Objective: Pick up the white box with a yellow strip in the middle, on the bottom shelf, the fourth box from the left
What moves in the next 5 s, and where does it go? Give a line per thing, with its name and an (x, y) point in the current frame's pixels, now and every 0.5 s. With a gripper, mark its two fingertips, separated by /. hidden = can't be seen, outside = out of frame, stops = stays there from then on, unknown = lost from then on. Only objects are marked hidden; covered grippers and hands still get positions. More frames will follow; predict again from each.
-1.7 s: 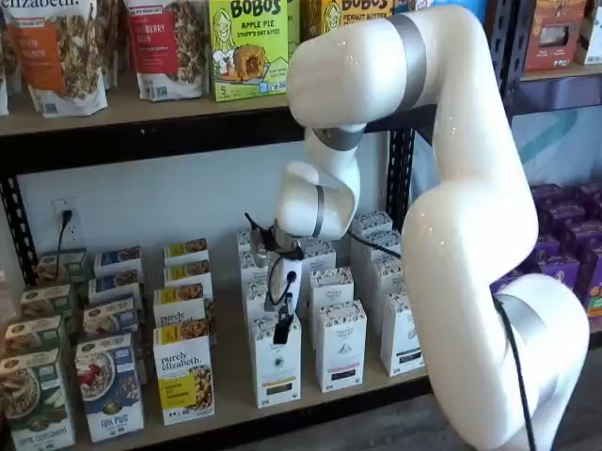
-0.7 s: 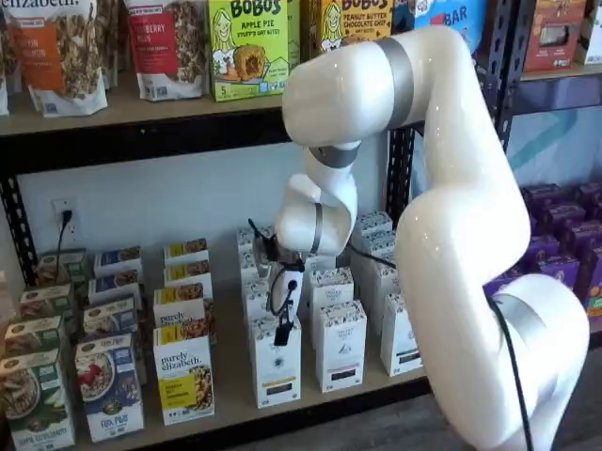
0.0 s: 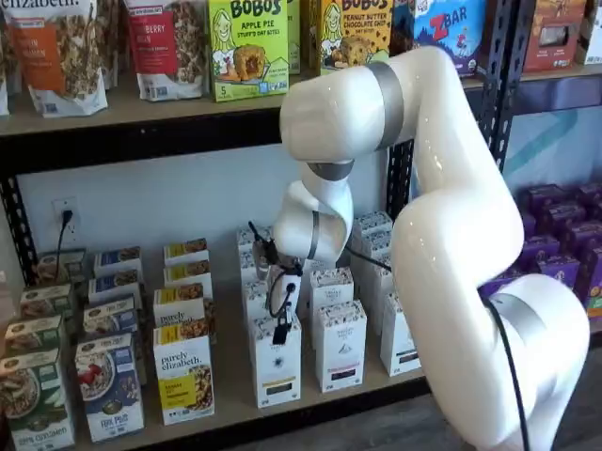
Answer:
gripper: (279, 341)/(271, 310) (282, 340)/(274, 310) (282, 342)/(274, 313) (282, 344)/(275, 315) (284, 345)/(276, 316) (285, 347)/(277, 318) (284, 350)/(276, 321) (283, 351)/(275, 323) (281, 352)/(275, 327) stops

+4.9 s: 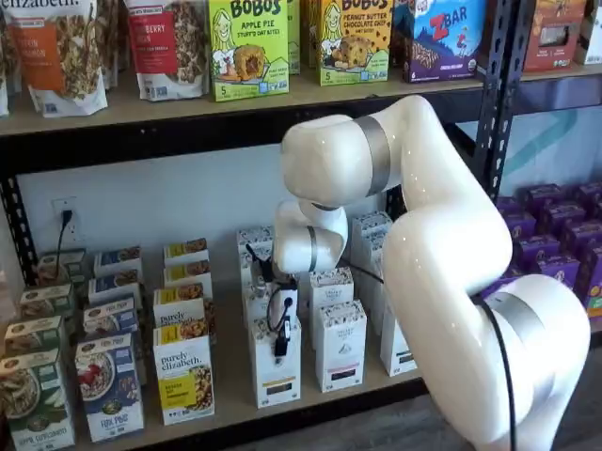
white box with yellow strip: (277, 361) (275, 363) (274, 364) (273, 365) (274, 365) (274, 368) (276, 374) (280, 383) (286, 391) (295, 387) (298, 370)
gripper: (280, 350)/(275, 331) (278, 352)/(273, 333) (277, 353)/(272, 333) (276, 352)/(272, 335) (277, 351)/(273, 333) (279, 354)/(274, 336) (280, 362)/(275, 343) (284, 372)/(279, 352) (291, 378)/(286, 357) (301, 372)/(294, 350) (305, 352)/(298, 331)

